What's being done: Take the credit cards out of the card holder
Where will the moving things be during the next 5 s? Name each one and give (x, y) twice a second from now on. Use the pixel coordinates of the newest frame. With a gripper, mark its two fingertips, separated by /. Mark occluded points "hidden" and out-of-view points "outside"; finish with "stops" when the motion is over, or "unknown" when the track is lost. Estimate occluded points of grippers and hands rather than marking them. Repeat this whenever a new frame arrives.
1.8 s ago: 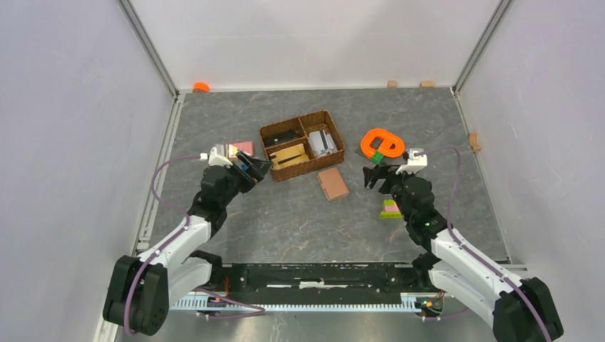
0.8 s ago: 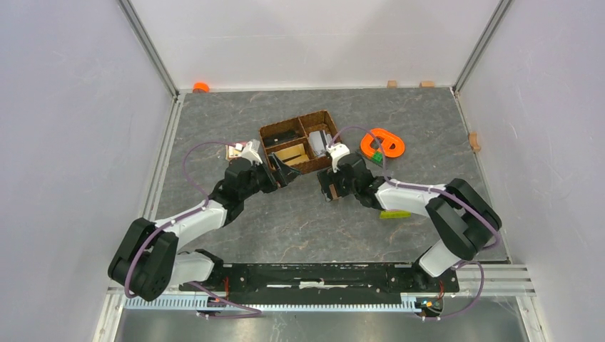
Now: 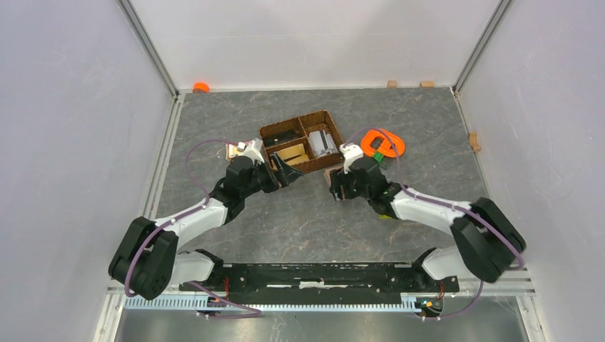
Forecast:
brown leather card holder: (336, 182) (328, 184) (320, 191) (316, 206) (314, 213) (314, 213) (314, 213) (318, 208) (324, 201) stops
robot's left gripper: (286, 179)/(301, 173) (301, 174)/(312, 173) (307, 176)/(316, 177) (313, 179)/(313, 179) (300, 177)/(306, 176) (297, 193)/(306, 192) (302, 204)/(310, 203) (296, 192)/(308, 192) (296, 192)/(308, 191) (302, 201)/(314, 201) (313, 203)/(320, 203)
robot's right gripper: (332, 188)/(350, 180) (325, 188)/(335, 179) (315, 198)/(323, 186) (317, 196)/(332, 181) (322, 188)/(341, 173) (323, 198)/(338, 192) (318, 208)/(329, 204) (326, 205)/(326, 205) (340, 191)/(340, 191) (333, 196)/(349, 192) (330, 196)/(340, 194)

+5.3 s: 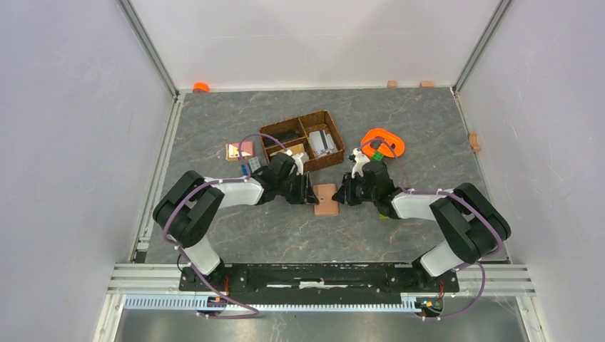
robot's left gripper: (313, 202)/(318, 202) (289, 183)/(301, 184) (298, 193)/(310, 195) (315, 196)/(325, 199) (317, 199)/(325, 200) (320, 198)/(321, 198) (304, 195)/(306, 195) (310, 201)/(324, 202) (318, 200)/(323, 201) (315, 199)/(315, 199) (309, 197)/(309, 197)

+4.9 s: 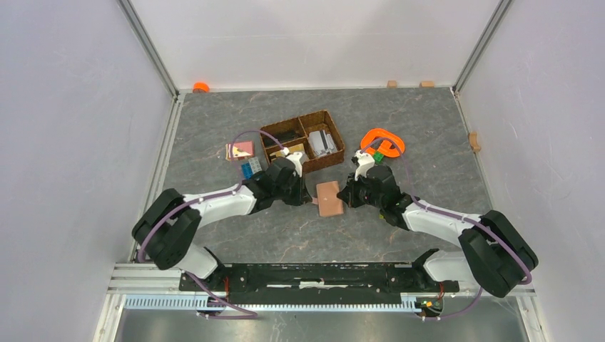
brown leather card holder: (329, 198) (321, 195) (312, 194) (314, 194) (316, 195) (310, 194) (302, 194) (300, 193) stops
robot's left gripper: (310, 198)/(310, 198) (305, 192)/(305, 192) (300, 192)/(300, 192) (301, 188)/(301, 188) (309, 189)/(309, 189) (301, 187)/(301, 187) (274, 189)/(274, 189) (270, 184)/(270, 184) (270, 187)/(288, 185) (270, 190)/(287, 188) (274, 190)/(279, 189)
robot's right gripper: (340, 193)/(340, 193) (338, 193)/(342, 192) (337, 191)/(355, 186) (344, 185)/(367, 181) (338, 192)/(359, 186) (334, 195)/(351, 189) (334, 197)/(349, 190) (308, 190)/(312, 188) (292, 196)/(294, 195) stops

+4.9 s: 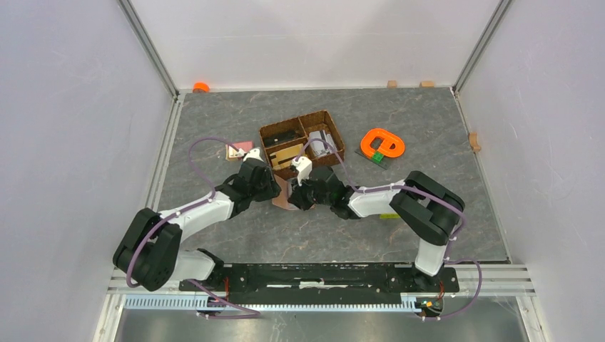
brown leather card holder: (295, 195) (299, 194) (299, 189) (309, 190) (315, 194) (315, 194) (315, 195) (316, 196) (317, 199) stops
robot's left gripper: (272, 191)/(280, 189) (287, 189)/(287, 189) (295, 186)/(295, 186) (302, 187)/(302, 187) (305, 192)/(305, 192) (300, 185)/(300, 185) (305, 189)/(305, 189) (310, 191)/(310, 191) (313, 193)/(315, 192) (312, 201)/(321, 199) (314, 202)/(321, 200)
robot's right gripper: (289, 199)/(290, 198) (309, 183)/(326, 175) (323, 197)/(338, 191) (322, 197)/(333, 187) (325, 201)/(328, 187) (329, 196)/(331, 190) (325, 194)/(327, 191) (323, 196)/(325, 196) (328, 195)/(329, 195) (325, 197)/(329, 196) (323, 200)/(330, 197)

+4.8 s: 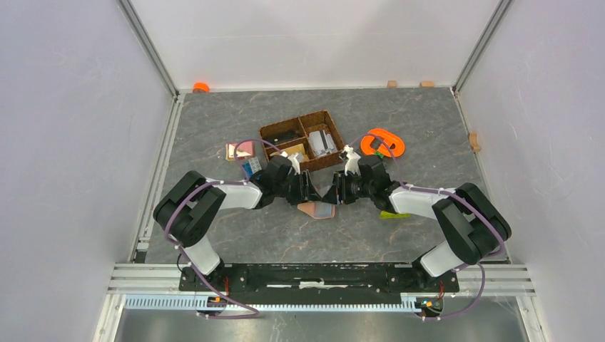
robot's right gripper: (323, 199)/(330, 197) (322, 199)/(332, 197) (324, 206)/(334, 201) (322, 207)/(337, 200) (313, 202)/(330, 192) (314, 189)/(334, 183) (318, 197)/(338, 188) (322, 197)/(332, 193) (326, 196)/(329, 195) stops

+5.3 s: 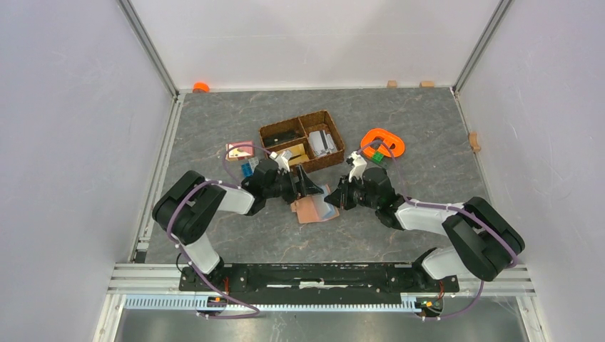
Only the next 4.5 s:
brown leather card holder: (316, 205) (316, 207) (317, 209) (318, 210) (320, 206) (324, 201) (330, 193) (328, 194) (324, 195) (322, 197)
robot's left gripper: (310, 197)/(322, 192) (313, 197)/(322, 193) (313, 199)/(316, 198) (313, 199)/(315, 199) (313, 199)/(315, 198) (310, 193)/(316, 191) (294, 188)/(304, 184) (301, 194)/(315, 193) (308, 194)/(321, 194) (310, 194)/(317, 194)
robot's right gripper: (326, 198)/(328, 198) (324, 200)/(329, 198) (323, 200)/(331, 197) (323, 204)/(331, 201) (324, 206)/(325, 206) (332, 196)/(333, 195) (342, 189)/(343, 189) (338, 190)/(339, 189) (333, 191)/(334, 190) (333, 192)/(333, 191)

